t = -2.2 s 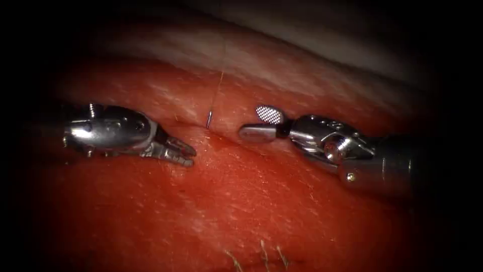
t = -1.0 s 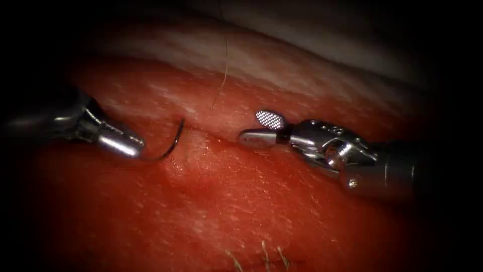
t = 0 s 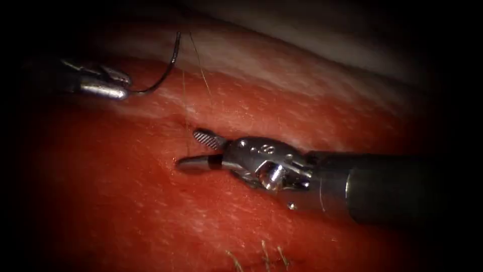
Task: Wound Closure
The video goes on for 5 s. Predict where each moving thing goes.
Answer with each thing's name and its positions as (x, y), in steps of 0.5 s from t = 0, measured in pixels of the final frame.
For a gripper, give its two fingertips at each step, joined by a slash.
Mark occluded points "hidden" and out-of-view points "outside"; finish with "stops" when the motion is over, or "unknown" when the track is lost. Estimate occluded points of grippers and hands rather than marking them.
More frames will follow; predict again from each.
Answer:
curved suture needle: (158, 73) (154, 68) (150, 64) (145, 66) (118, 75) hidden hidden hidden (79, 71) hidden hidden
thin yellowish suture thread: (195, 83) (195, 84) (194, 84) (193, 92) (168, 119) (185, 97) (192, 88) (191, 98) (176, 131) (167, 122) (158, 113)
left gripper: (131, 82)/(127, 95) (126, 78)/(121, 91) (120, 73)/(116, 86) (115, 77)/(111, 90) (85, 87)/(81, 99) outside outside outside outside outside outside
right gripper: (194, 133)/(176, 164) (188, 141)/(176, 162) (183, 149)/(176, 160) (174, 169)/(169, 176) (129, 207)/(125, 216) (164, 173)/(152, 212) (193, 151)/(180, 185) (175, 173)/(171, 181) (146, 230)/(141, 242) (175, 188)/(167, 215) (205, 147)/(193, 188)

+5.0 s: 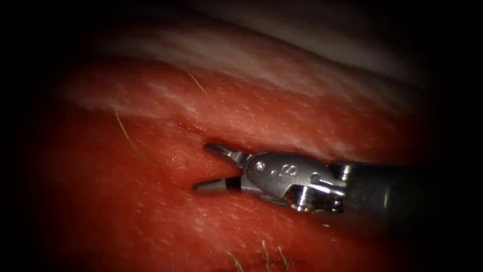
thin yellowish suture thread: (158, 113) (162, 106) (160, 121) (150, 138) (150, 131) (147, 125) (147, 125) (160, 141) (172, 157) (178, 166) (173, 170)
right gripper: (205, 147)/(193, 188) (165, 152)/(162, 159) (161, 192)/(157, 201) (124, 234)/(120, 253) (158, 184)/(150, 236) (181, 148)/(172, 186) (176, 178)/(174, 186) (173, 180)/(170, 205) (170, 182)/(166, 225) (171, 174)/(167, 212) (173, 163)/(171, 171)

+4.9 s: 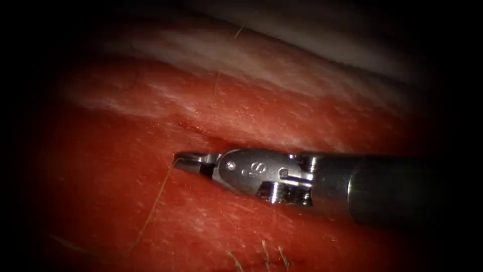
curved suture needle: hidden hidden hidden hidden (102, 79) (104, 88) (107, 96) (105, 101) (103, 105) stops
thin yellowish suture thread: (174, 166) (170, 183) (170, 189) (171, 187) (169, 183) (163, 178) (156, 173) (152, 161) (151, 148) (151, 143) (151, 141)
left gripper: outside outside outside outside (87, 90)/(84, 97) (94, 96)/(91, 105) (101, 103)/(98, 113) (107, 101)/(103, 116) (109, 92)/(105, 116) (105, 101)/(98, 135) (97, 125)/(84, 168)
right gripper: (176, 156)/(174, 163) (160, 193)/(158, 201) (153, 199)/(150, 249) (208, 133)/(194, 174) (237, 89)/(218, 120) (227, 79)/(215, 98) (217, 69)/(212, 76) (214, 58)/(210, 64) (221, 46)/(207, 67) (233, 47)/(211, 80) (243, 57)/(221, 93)

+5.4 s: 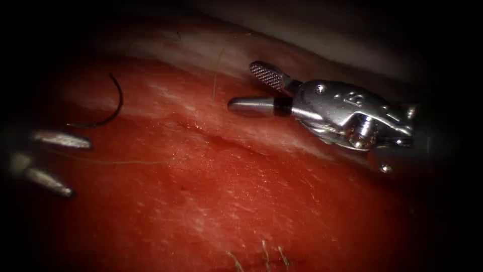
thin yellowish suture thread: (151, 140) (151, 138) (151, 136) (151, 137) (151, 137) (156, 128) (162, 117) (174, 119) (181, 121) (196, 119) (205, 115)
left gripper: (91, 144)/(73, 194) (87, 135)/(85, 145) (110, 119)/(107, 128) (113, 130)/(106, 147) (115, 141)/(106, 165) (135, 126)/(129, 145) (159, 106)/(158, 116) (192, 121)/(191, 131) (206, 127)/(205, 135) (203, 119)/(195, 162) (174, 86)/(169, 132)
right gripper: (251, 65)/(229, 104) (249, 66)/(226, 107) (227, 91)/(205, 138) (225, 91)/(203, 138) (223, 91)/(201, 138) (220, 101)/(199, 149) (216, 113)/(198, 164) (207, 119)/(192, 165) (204, 125)/(202, 136) (254, 130)/(251, 139) (269, 132)/(266, 141)

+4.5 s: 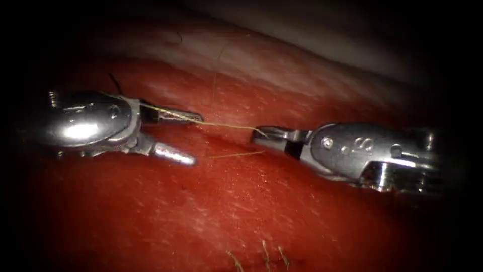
thin yellowish suture thread: (196, 119) (205, 115) (213, 111) (215, 111) (219, 110) (215, 111) (209, 114) (203, 119) (198, 125) (205, 125) (213, 126)
left gripper: (203, 119)/(195, 162) (174, 86)/(169, 132) (174, 58)/(171, 100) (161, 66)/(155, 90) (150, 48)/(145, 70) (157, 44)/(149, 63) (162, 43)/(156, 54) (168, 59)/(165, 69) (174, 79)/(174, 89) (177, 84)/(177, 94) (180, 89)/(180, 98)
right gripper: (254, 130)/(251, 139) (269, 132)/(266, 141) (280, 134)/(277, 144) (286, 137)/(283, 146) (285, 141)/(282, 150) (271, 142)/(268, 152) (254, 146)/(251, 155) (250, 148)/(247, 157) (248, 150)/(245, 159) (240, 139)/(237, 148) (232, 129)/(230, 137)

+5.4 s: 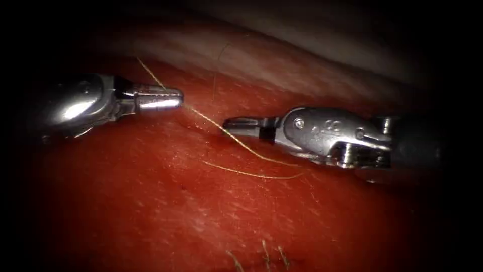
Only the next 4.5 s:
thin yellowish suture thread: (219, 127) (223, 136) (211, 133) (210, 134) (207, 127) (205, 120) (204, 114) (204, 110) (202, 108) (215, 96)
left gripper: (183, 93)/(183, 102) (194, 92)/(195, 99) (198, 109)/(195, 118) (197, 134)/(198, 141) (203, 105)/(204, 113) (210, 76)/(210, 85) (207, 74)/(207, 83) (198, 89)/(198, 97) (181, 125)/(181, 133) (197, 91)/(197, 99)
right gripper: (226, 121)/(223, 128) (192, 136)/(191, 144) (185, 108)/(177, 153) (200, 90)/(188, 121) (186, 102)/(176, 132) (173, 113)/(164, 144) (170, 115)/(162, 145) (175, 110)/(165, 141) (203, 83)/(189, 109) (235, 66)/(218, 86)

